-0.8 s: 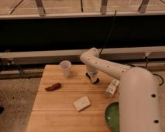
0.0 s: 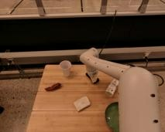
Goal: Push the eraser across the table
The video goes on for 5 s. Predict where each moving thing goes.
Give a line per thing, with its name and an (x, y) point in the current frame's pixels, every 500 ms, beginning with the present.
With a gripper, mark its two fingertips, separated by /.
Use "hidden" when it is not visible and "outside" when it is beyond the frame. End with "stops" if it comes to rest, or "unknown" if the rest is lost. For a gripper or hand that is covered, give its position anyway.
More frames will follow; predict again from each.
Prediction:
black rectangular eraser: (92, 77) (92, 77) (92, 77) (92, 77) (92, 77) (92, 77) (92, 77) (91, 78) (87, 79) (84, 80) (81, 82)
robot's right gripper: (92, 81)/(92, 81) (92, 81)/(91, 81) (92, 79)/(91, 78) (92, 76)/(92, 75) (96, 75)/(96, 74) (97, 76)/(96, 75) (96, 76)/(96, 75) (94, 77)/(94, 76) (91, 78)/(90, 78) (88, 79)/(87, 79) (85, 80)/(84, 80)

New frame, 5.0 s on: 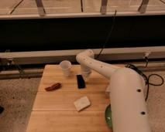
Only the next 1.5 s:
black rectangular eraser: (81, 82) (77, 82) (75, 83) (74, 83)
robot's right gripper: (85, 80)/(84, 80) (81, 82)/(81, 81) (79, 82)/(78, 82) (77, 83)/(76, 82)

